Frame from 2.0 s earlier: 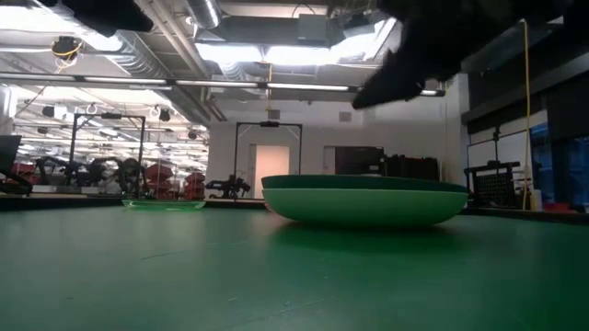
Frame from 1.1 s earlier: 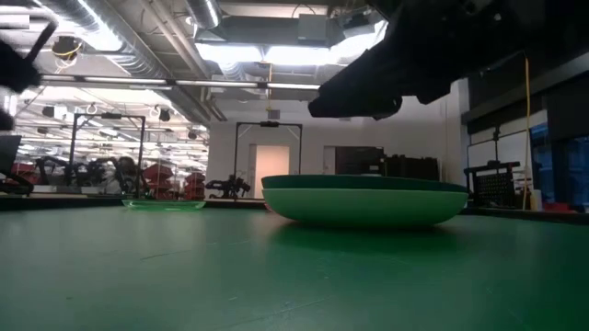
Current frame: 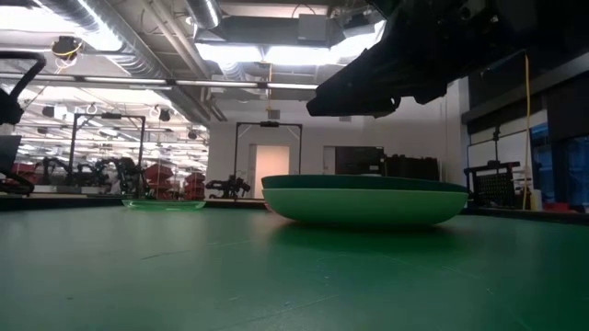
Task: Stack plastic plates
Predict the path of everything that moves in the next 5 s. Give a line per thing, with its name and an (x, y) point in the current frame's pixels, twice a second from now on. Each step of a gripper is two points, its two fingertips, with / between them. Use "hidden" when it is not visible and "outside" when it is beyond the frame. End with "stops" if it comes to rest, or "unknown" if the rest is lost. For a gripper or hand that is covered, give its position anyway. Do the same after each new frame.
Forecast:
translucent blue plate: hidden hidden (15, 188) (42, 203) (69, 218) (85, 227) (89, 222) (96, 213) (170, 159) (248, 85) (284, 116)
robot's left gripper: outside outside (48, 179)/(48, 179) (104, 201)/(103, 200) (123, 179)/(116, 174) (129, 76)/(120, 64) (122, 71)/(111, 57) (122, 72)/(110, 59) (116, 70)/(103, 56) (102, 62)/(87, 47) (100, 61)/(84, 46)
robot's right gripper: (309, 89)/(304, 103) (307, 87)/(303, 101) (303, 89)/(302, 105) (305, 98)/(300, 110) (242, 103)/(238, 104) (151, 155)/(153, 137) (152, 222)/(153, 206) (157, 225)/(157, 224) (181, 150)/(181, 150) (255, 59)/(255, 59) (340, 116)/(340, 116)

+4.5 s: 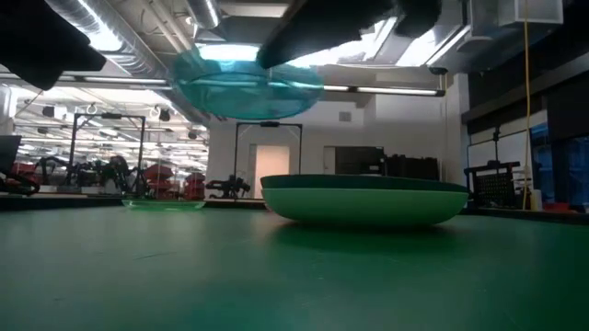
translucent blue plate: (248, 85) (284, 116) (320, 148) (356, 180) hidden hidden hidden hidden hidden hidden hidden
robot's left gripper: (102, 62)/(87, 47) (100, 61)/(84, 46) (104, 60)/(89, 45) (105, 60)/(91, 45) (107, 62)/(93, 47) (117, 65)/(105, 52) (207, 126)/(205, 126) (178, 176)/(178, 181) (173, 195)/(172, 200) (171, 204)/(170, 209) (172, 207)/(172, 207)
robot's right gripper: (255, 59)/(255, 59) (340, 116)/(340, 116) (351, 163)/(351, 163) (351, 167)/(351, 165) (345, 107)/(349, 105) (339, 114)/(343, 115) (322, 91)/(326, 91) (333, 113)/(330, 111) (334, 139)/(331, 138) (334, 131)/(331, 132) (325, 122)/(323, 122)

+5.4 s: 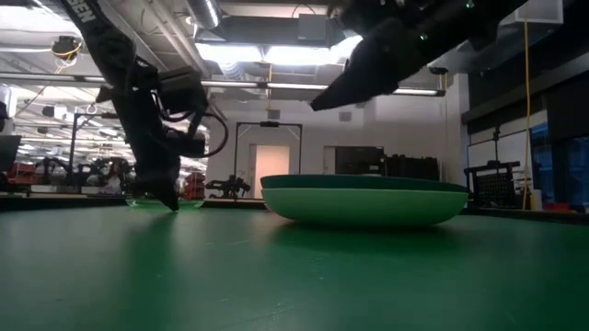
translucent green plate: (165, 204) (165, 204) (165, 204) (165, 204) (147, 203) stops
robot's left gripper: (177, 207)/(177, 207) (180, 181)/(180, 182) (176, 188)/(179, 191) (177, 191)/(179, 194) (172, 200)/(173, 205) (173, 198)/(175, 202) (156, 197)/(159, 200) (156, 200)/(158, 204) (163, 189)/(166, 193) (157, 198)/(161, 202) (155, 203)/(156, 204)
robot's right gripper: (310, 101)/(310, 104) (307, 97)/(308, 100) (303, 96)/(306, 98) (303, 96)/(305, 97) (302, 95)/(305, 95) (302, 94)/(304, 94) (303, 96)/(305, 96) (302, 95)/(305, 96) (303, 97)/(306, 97) (301, 92)/(303, 93) (301, 93)/(303, 93)

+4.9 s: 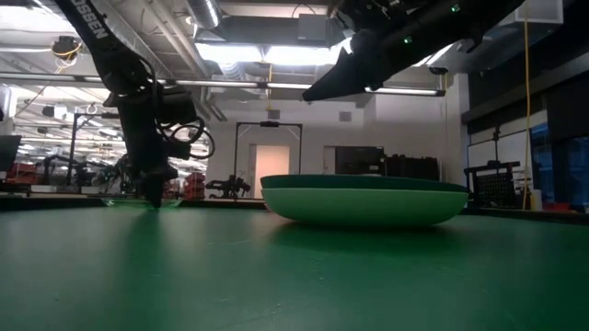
translucent green plate: (142, 203) (150, 199) (221, 167) (252, 143) (266, 131) (271, 128) (305, 141) (338, 153) (356, 163) hidden hidden
robot's left gripper: (155, 202)/(157, 205) (161, 196)/(161, 196) (210, 151)/(210, 151) (229, 129)/(229, 129) (234, 120)/(234, 120) (245, 108)/(242, 111) (240, 95)/(236, 100) (238, 90)/(235, 94) stops
robot's right gripper: (301, 92)/(304, 93) (302, 93)/(305, 92) (285, 111)/(288, 103) (267, 113)/(268, 102) (273, 121)/(273, 114) (276, 116)/(276, 116) (316, 87)/(316, 87) (360, 112)/(360, 112) (353, 147)/(351, 145) (345, 118)/(341, 114) (326, 138)/(334, 139)

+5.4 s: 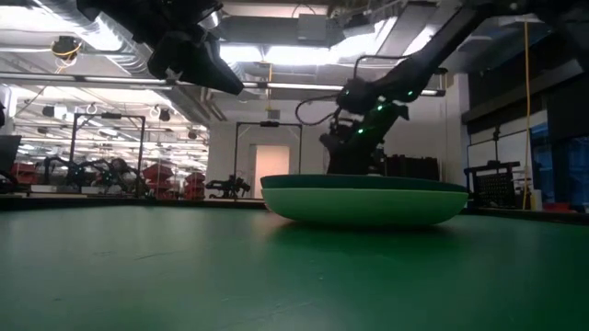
translucent pink plate: (298, 204) (298, 204) (298, 204) (298, 204) (309, 170) (338, 145) (355, 166) (350, 175) hidden hidden hidden
robot's left gripper: (241, 87)/(238, 90) (241, 88)/(239, 91) (242, 88)/(239, 90) (242, 88)/(239, 90) (242, 88)/(239, 90) (242, 88)/(239, 90) (242, 88)/(239, 90) (241, 88)/(239, 90) (233, 69)/(229, 69) (195, 79)/(193, 77) (173, 65)/(172, 64)
robot's right gripper: (324, 178)/(334, 181) (323, 200)/(333, 203) (326, 206)/(331, 207) (325, 203)/(325, 203) (327, 156)/(327, 156) (347, 126)/(347, 126) (353, 148)/(353, 148) (344, 157)/(345, 158) (366, 142)/(366, 146) (388, 100)/(388, 106) (417, 90)/(417, 91)

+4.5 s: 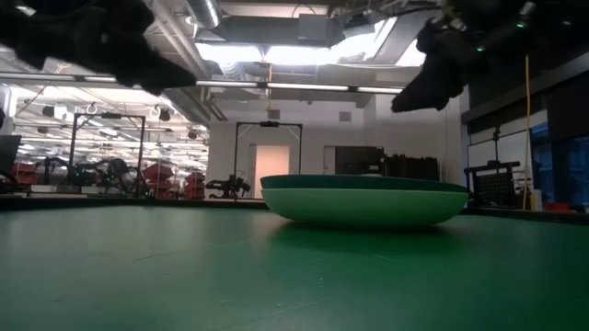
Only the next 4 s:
robot's left gripper: (195, 79)/(193, 77) (173, 65)/(172, 64) (164, 72)/(163, 72) (164, 80)/(163, 79) (163, 80)/(162, 79) (159, 81)/(158, 80) (155, 96)/(154, 95) (158, 87)/(157, 86) (158, 87)/(157, 86)
robot's right gripper: (388, 100)/(388, 106) (417, 90)/(417, 91) (440, 101)/(440, 101) (447, 109)/(447, 109) (448, 104)/(448, 104) (457, 93)/(457, 93) stops

